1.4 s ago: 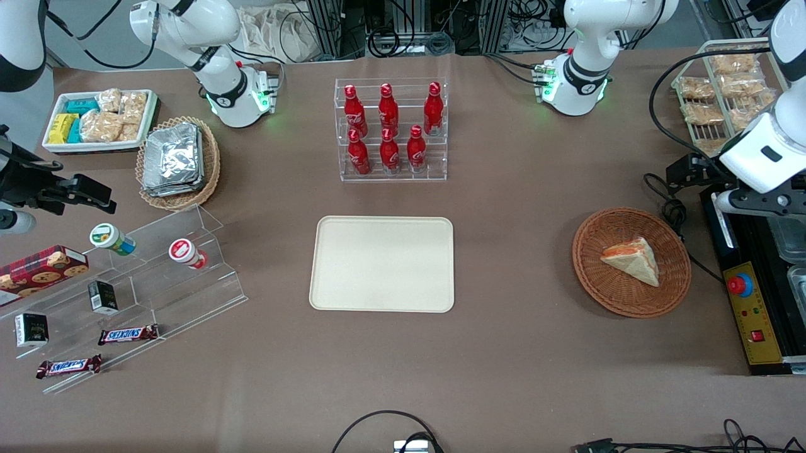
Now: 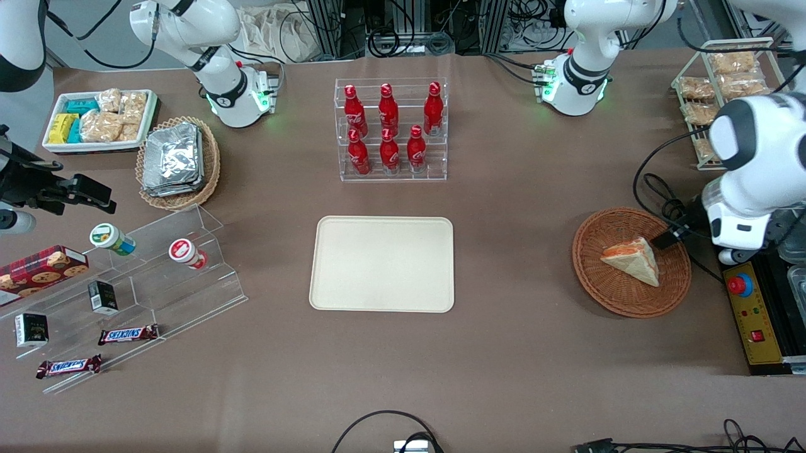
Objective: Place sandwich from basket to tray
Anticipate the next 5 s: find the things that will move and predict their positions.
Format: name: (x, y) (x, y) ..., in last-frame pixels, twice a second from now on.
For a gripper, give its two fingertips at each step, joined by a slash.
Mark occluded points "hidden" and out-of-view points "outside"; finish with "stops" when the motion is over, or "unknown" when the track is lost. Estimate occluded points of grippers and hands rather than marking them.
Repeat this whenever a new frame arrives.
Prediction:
triangular sandwich: (633, 260) (633, 260) (633, 261) (631, 264) (628, 258) (605, 240) (506, 247) hidden (428, 269) stops
gripper: (655, 243)/(683, 221) (634, 253)/(655, 229) (627, 261)/(647, 237) (631, 268)/(639, 256) (629, 260)/(636, 252) (619, 234)/(628, 231) (506, 238)/(515, 237) (443, 248)/(451, 248) (430, 259)/(437, 259) (419, 264)/(440, 264) (454, 262)/(494, 258)

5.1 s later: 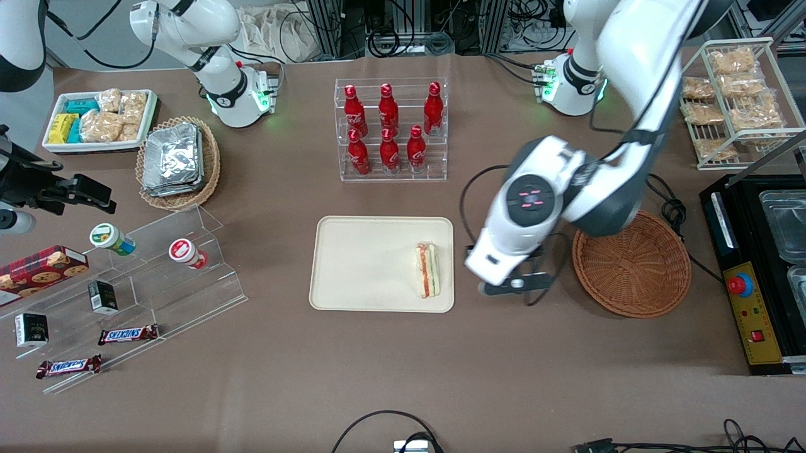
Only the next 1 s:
gripper: (477, 263)/(517, 258) (566, 234)/(608, 227) (644, 205)/(688, 204)

